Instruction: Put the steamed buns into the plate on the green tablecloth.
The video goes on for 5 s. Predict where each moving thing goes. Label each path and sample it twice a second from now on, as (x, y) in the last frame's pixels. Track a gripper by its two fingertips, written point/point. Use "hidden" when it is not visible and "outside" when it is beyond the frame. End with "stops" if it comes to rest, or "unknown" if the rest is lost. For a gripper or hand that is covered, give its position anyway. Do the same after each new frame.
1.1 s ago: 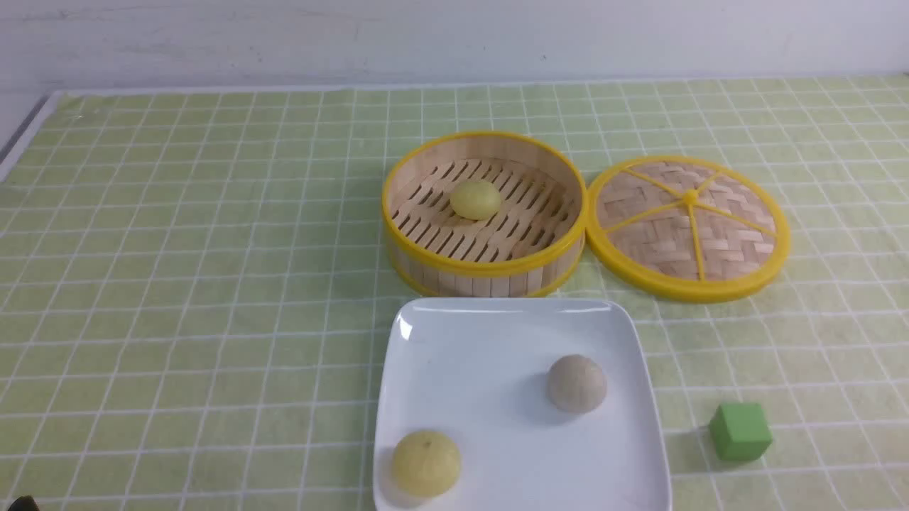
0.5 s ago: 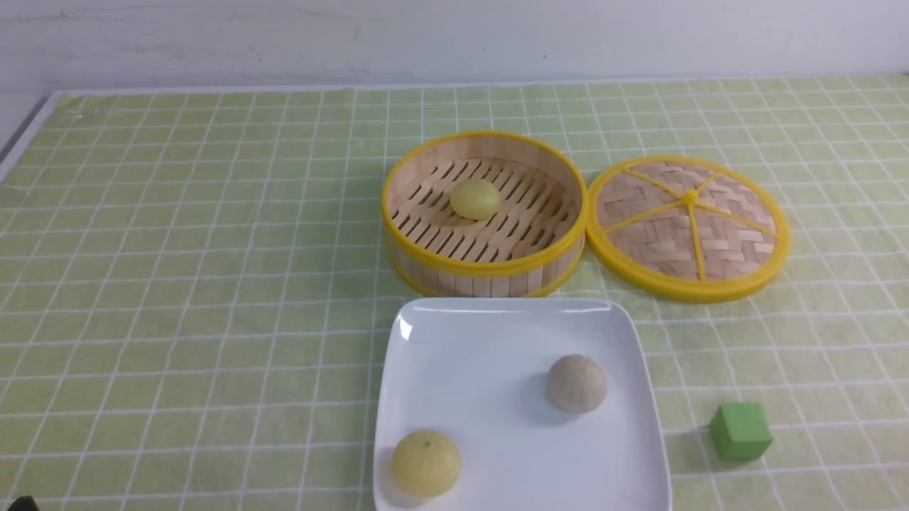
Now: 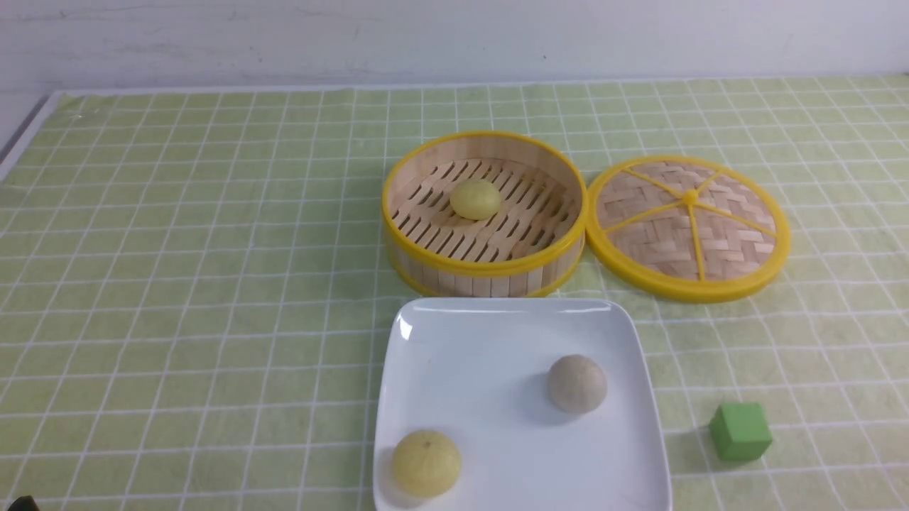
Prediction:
yellow steamed bun: (474, 199) (474, 199) (474, 199) (474, 199) (474, 199) (476, 200) (479, 190) (462, 164) (479, 307) (475, 360) (472, 359)
robot's left gripper: outside/(27, 509) (87, 501)/(91, 476) (60, 473)/(60, 472) (280, 232)/(284, 230) (396, 176)/(427, 172) (441, 171)/(472, 172) (476, 188)/(480, 188) (441, 154)/(443, 154) (494, 337)/(500, 338) (411, 277)/(459, 291) (280, 253)/(280, 253)

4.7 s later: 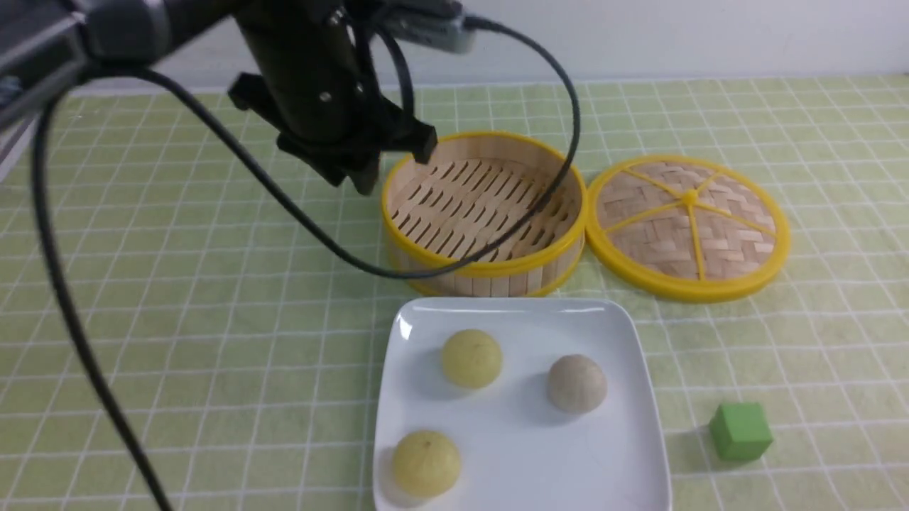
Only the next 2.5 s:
robot's left gripper: (348, 179)/(374, 188) (260, 275)/(260, 275) (176, 342)/(177, 342) (54, 496)/(57, 496) (24, 510)/(30, 510) outside/(31, 510)

